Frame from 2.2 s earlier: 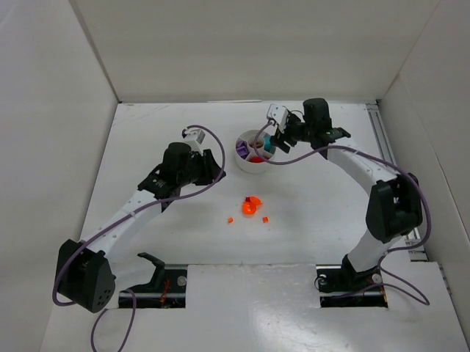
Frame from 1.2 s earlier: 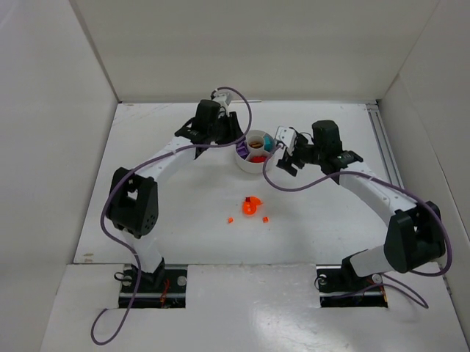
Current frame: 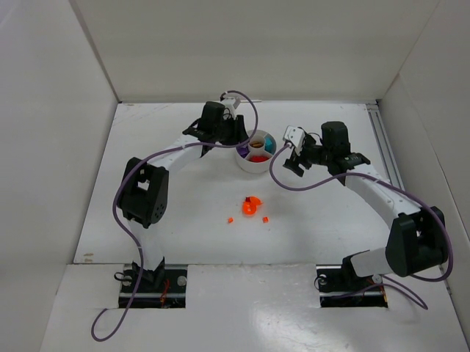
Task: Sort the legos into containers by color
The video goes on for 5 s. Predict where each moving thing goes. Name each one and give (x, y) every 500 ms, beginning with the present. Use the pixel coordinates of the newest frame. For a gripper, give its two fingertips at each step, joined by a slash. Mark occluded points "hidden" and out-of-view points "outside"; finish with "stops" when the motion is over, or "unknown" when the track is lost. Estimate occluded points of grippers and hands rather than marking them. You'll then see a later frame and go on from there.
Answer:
round orange lego piece: (249, 208) (249, 208) (249, 208) (249, 208) (249, 208) (249, 208) (251, 206) (254, 196) (250, 131) (238, 123) (238, 114)
robot's left gripper: (241, 139)/(249, 140) (238, 139)/(250, 141) (232, 135)/(249, 138) (224, 125)/(246, 129) (199, 166)/(223, 163) (192, 190)/(214, 183) (193, 191)/(215, 185) (193, 192)/(216, 185) (196, 189)/(218, 184) (198, 183)/(221, 177) (198, 181)/(221, 176)
robot's right gripper: (283, 165)/(290, 145) (282, 165)/(290, 145) (282, 165)/(289, 145) (282, 166)/(288, 146) (258, 204)/(260, 182) (251, 208)/(253, 190) (253, 202)/(253, 198) (251, 190)/(251, 190) (251, 133)/(251, 133) (237, 128)/(237, 128) (237, 117)/(237, 117)

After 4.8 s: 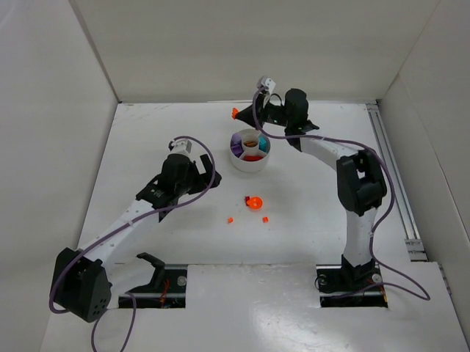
round orange lego piece: (235, 113) (241, 116) (243, 122) (244, 127) (243, 133) hidden hidden hidden hidden hidden hidden
round orange lego piece: (255, 202) (255, 202) (255, 202) (255, 202) (255, 202) (255, 202) (255, 202) (255, 202) (255, 202) (255, 202) (263, 162)
robot's left gripper: (197, 182)/(220, 176) (199, 180)/(222, 175) (202, 180)/(224, 174) (202, 180)/(225, 175) (202, 180)/(225, 175) (203, 181)/(226, 176) (206, 204)/(228, 198) (206, 208)/(228, 203) (205, 207)/(227, 202) stops
robot's right gripper: (235, 116)/(235, 116) (241, 118)/(241, 118) (244, 126)/(244, 126) (244, 128)/(244, 128) (243, 132)/(245, 129) (247, 117)/(250, 111) (272, 167)/(281, 155) (257, 200)/(265, 189) (256, 203)/(260, 198) (256, 200)/(256, 200) (263, 167)/(263, 167)

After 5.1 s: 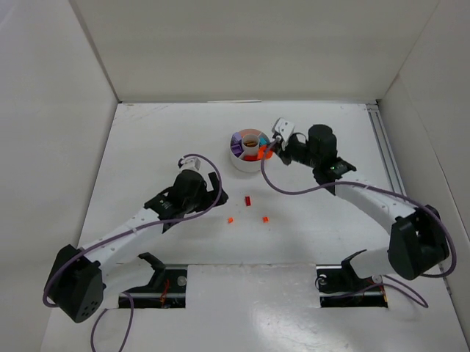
round orange lego piece: (265, 152) hidden (248, 130) (245, 132) (245, 133) hidden hidden hidden hidden hidden hidden
robot's left gripper: (204, 202)/(227, 196) (206, 187)/(230, 181) (208, 183)/(231, 178) (208, 183)/(232, 178) (208, 183)/(232, 178) (207, 187)/(230, 182) (219, 220)/(240, 218) (222, 222)/(233, 220) (232, 218)/(235, 218) (243, 190)/(246, 190) (239, 115)/(242, 115)
robot's right gripper: (266, 146)/(266, 146) (262, 104)/(262, 104) (254, 119)/(254, 119) (247, 124)/(247, 124) (248, 127)/(248, 125) (253, 126)/(256, 116) (280, 150)/(296, 126) (301, 159)/(321, 138) (307, 161)/(327, 141) (314, 160)/(336, 141) (316, 160)/(336, 141)

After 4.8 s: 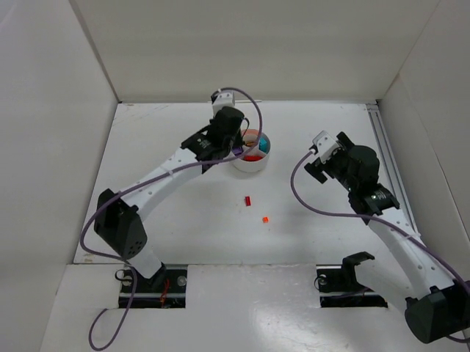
robot's left gripper: (236, 135)/(239, 135) (246, 121)/(248, 122) (250, 124)/(252, 125) (247, 126)/(255, 128) (238, 125)/(254, 128) (206, 144)/(234, 144) (211, 185)/(238, 183) (213, 189)/(241, 187) (213, 189)/(240, 187) (212, 189)/(239, 187) (199, 188)/(225, 183)
robot's right gripper: (314, 161)/(335, 142) (319, 161)/(339, 143) (321, 162)/(341, 143) (319, 163)/(338, 145) (306, 166)/(322, 145) (267, 213)/(275, 190) (264, 223)/(273, 210) (261, 223)/(267, 215) (263, 221)/(266, 217) (264, 212)/(266, 208) (263, 129)/(266, 125)

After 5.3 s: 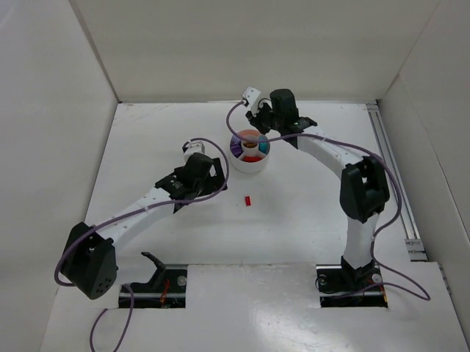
small red lego brick: (248, 200) (248, 200) (248, 200) (248, 200) hidden hidden (248, 199) hidden hidden hidden (250, 158)
robot's left gripper: (199, 187)/(224, 182) (201, 190)/(226, 187) (201, 190)/(227, 187) (214, 192)/(239, 191) (239, 199)/(260, 200) (251, 197)/(254, 197) (249, 184)/(252, 183) (248, 144)/(252, 144) (247, 145)/(254, 145) (233, 142)/(259, 141) (192, 184)/(218, 175)
robot's right gripper: (251, 122)/(253, 119) (246, 126)/(249, 123) (247, 129)/(251, 124) (265, 124)/(273, 116) (333, 148)/(362, 138) (343, 160)/(372, 151) (344, 161)/(374, 152) (346, 162)/(375, 153) (345, 163)/(373, 153) (345, 161)/(373, 152) (335, 172)/(361, 160)

